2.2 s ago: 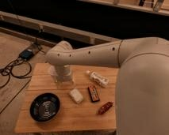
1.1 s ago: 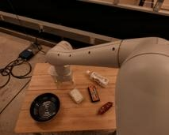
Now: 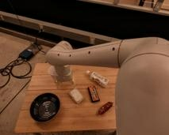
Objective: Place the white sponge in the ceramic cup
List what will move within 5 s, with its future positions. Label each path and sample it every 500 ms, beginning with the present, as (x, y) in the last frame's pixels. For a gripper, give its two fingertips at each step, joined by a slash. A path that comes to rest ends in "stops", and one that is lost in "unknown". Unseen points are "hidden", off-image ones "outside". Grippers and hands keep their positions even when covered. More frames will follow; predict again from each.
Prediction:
white sponge: (76, 96) (76, 96) (76, 96) (76, 96) (76, 96) (76, 96) (76, 96) (76, 96) (76, 96) (77, 93) (77, 88)
robot's right gripper: (59, 90)/(76, 88) (60, 91)/(77, 89) (65, 96)/(80, 93) (70, 98)/(83, 94) (71, 98)/(84, 93) (70, 99)/(82, 92) (69, 100)/(81, 92) (71, 100)/(81, 92) (71, 102)/(81, 93) (75, 99)/(79, 95) (78, 91)/(79, 90)

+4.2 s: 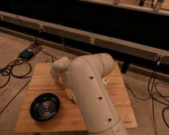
white sponge: (76, 96) (77, 91) (78, 86) (80, 77) (76, 68) (70, 63) (64, 63) (59, 63) (56, 65) (55, 67) (54, 69)
robot's right gripper: (72, 102)/(81, 94) (77, 95)/(78, 94) (78, 88)/(79, 88) (80, 78)/(81, 77) (79, 68)/(80, 67) (72, 62)/(73, 62) (66, 62)/(67, 62) (62, 62)/(63, 62) (58, 63)/(59, 62) (56, 64)/(57, 63) (56, 66)/(57, 65)

